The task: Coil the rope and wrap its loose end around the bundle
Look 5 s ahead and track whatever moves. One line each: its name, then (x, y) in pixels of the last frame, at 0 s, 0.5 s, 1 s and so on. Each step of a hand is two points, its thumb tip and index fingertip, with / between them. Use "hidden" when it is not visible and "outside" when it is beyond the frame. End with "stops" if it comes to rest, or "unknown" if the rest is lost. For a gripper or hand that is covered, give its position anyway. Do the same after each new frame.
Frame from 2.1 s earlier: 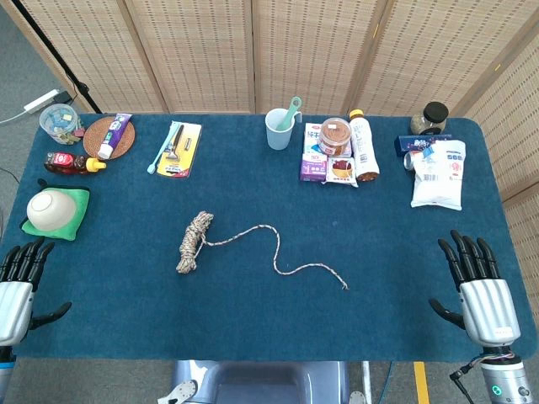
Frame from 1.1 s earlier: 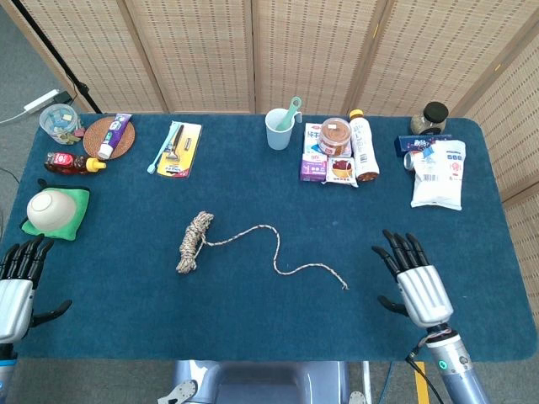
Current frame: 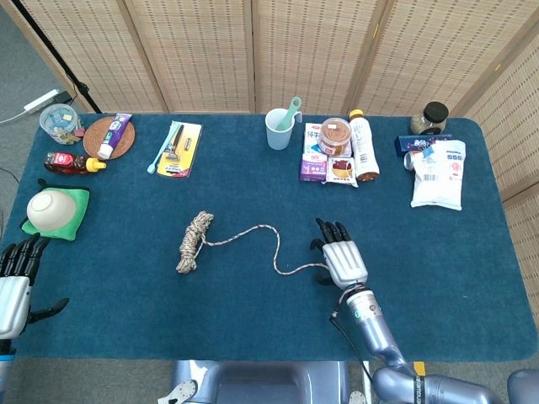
left robot hand: (69, 299)/(49, 239) (69, 298)/(49, 238) (68, 298)/(48, 238) (68, 298)/(48, 238) (68, 298)/(48, 238) (69, 298)/(49, 238) (74, 292)/(58, 232) (99, 269)/(95, 209) (158, 255)/(163, 198) (199, 261)/(207, 204) (212, 263)/(218, 209)
right robot hand: (318, 279)/(311, 248) (318, 273)/(314, 254) (318, 268)/(316, 260) (318, 268)/(316, 262) (318, 268)/(316, 263) (319, 268)/(316, 263) (321, 268)/(319, 262) (330, 265)/(327, 259) (335, 263)/(333, 258) (338, 261)/(336, 256) (341, 258)/(340, 253)

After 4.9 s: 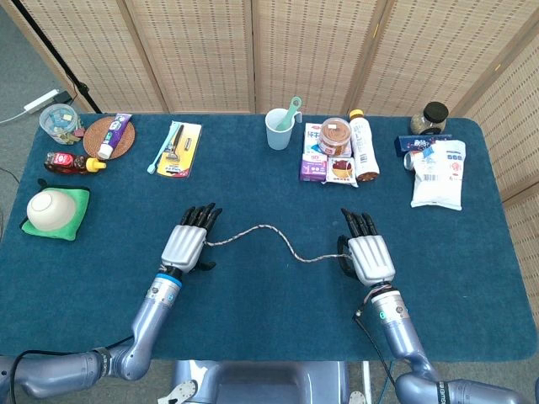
beige speckled rope bundle: (232, 245) (232, 244) (227, 238) (226, 237) (227, 236) (227, 236) (226, 235) (225, 233) (230, 229) (241, 227) (249, 228)
left robot hand: (215, 263)/(221, 209) (199, 262)/(204, 207) (179, 249)/(183, 196) (174, 254)/(174, 205) (179, 252)/(177, 200) (175, 247)/(178, 220) (174, 240)/(177, 218) (174, 236)/(177, 216) (182, 229)/(187, 210) (196, 227)/(204, 207) (205, 236)/(215, 218)
right robot hand: (341, 258)/(339, 253) (341, 257)/(341, 252) (344, 256)/(343, 251) (346, 255)/(344, 250) (348, 254)/(347, 249) (346, 255)/(344, 250) (345, 256)/(344, 251) (346, 255)/(344, 250) (343, 250)/(342, 244) (335, 233)/(334, 226) (329, 197)/(329, 189)

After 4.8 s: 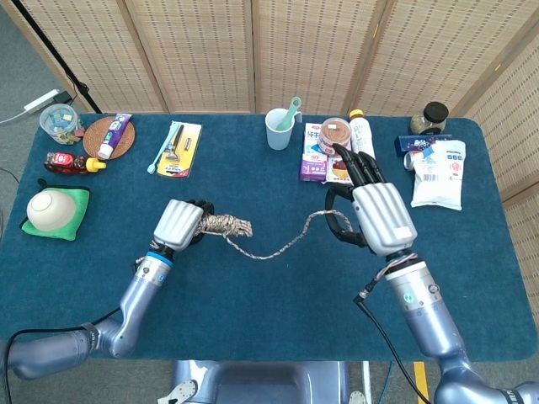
beige speckled rope bundle: (248, 229) (251, 226) (254, 229) (258, 241) (268, 238) (278, 221) (280, 204) (279, 191) (277, 184) (275, 185) (275, 199)
left robot hand: (205, 231)/(213, 213) (207, 243)/(217, 226) (212, 256)/(224, 239) (226, 266)/(237, 249) (245, 255)/(255, 234) (258, 231)/(265, 207) (261, 207)/(265, 184) (259, 189)/(259, 166) (256, 182)/(256, 159) (255, 181)/(254, 158) (258, 191)/(259, 169)
right robot hand: (329, 216)/(328, 209) (329, 167)/(330, 160) (328, 139)/(328, 132) (323, 147)/(323, 141) (315, 174)/(316, 168) (308, 207)/(308, 201) (305, 234)/(304, 227) (311, 250)/(309, 243) (327, 258)/(325, 253) (329, 272)/(327, 266) (318, 289)/(315, 284)

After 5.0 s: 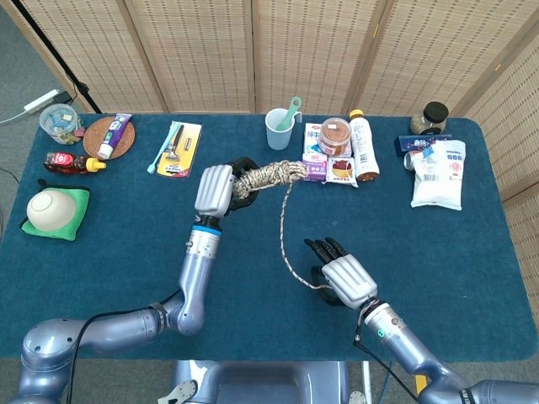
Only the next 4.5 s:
beige speckled rope bundle: (275, 199) (282, 215) (281, 233) (279, 231) (278, 232) (281, 240) (283, 240) (287, 224) (288, 211) (288, 206)
left robot hand: (258, 191)/(259, 169) (265, 215)/(269, 194) (270, 238)/(280, 217) (266, 242)/(277, 222) (262, 248)/(274, 230) (260, 258)/(274, 241) (262, 253)/(275, 235) (267, 234)/(275, 213) (270, 220)/(275, 198) (270, 213)/(274, 191)
right robot hand: (318, 289)/(315, 284) (295, 271)/(291, 265) (275, 242)/(271, 236) (278, 207)/(276, 200) (287, 175)/(286, 168) (302, 161)/(302, 155) (311, 175)/(311, 169) (315, 205)/(315, 199) (320, 233)/(319, 228) (323, 244)/(322, 238)

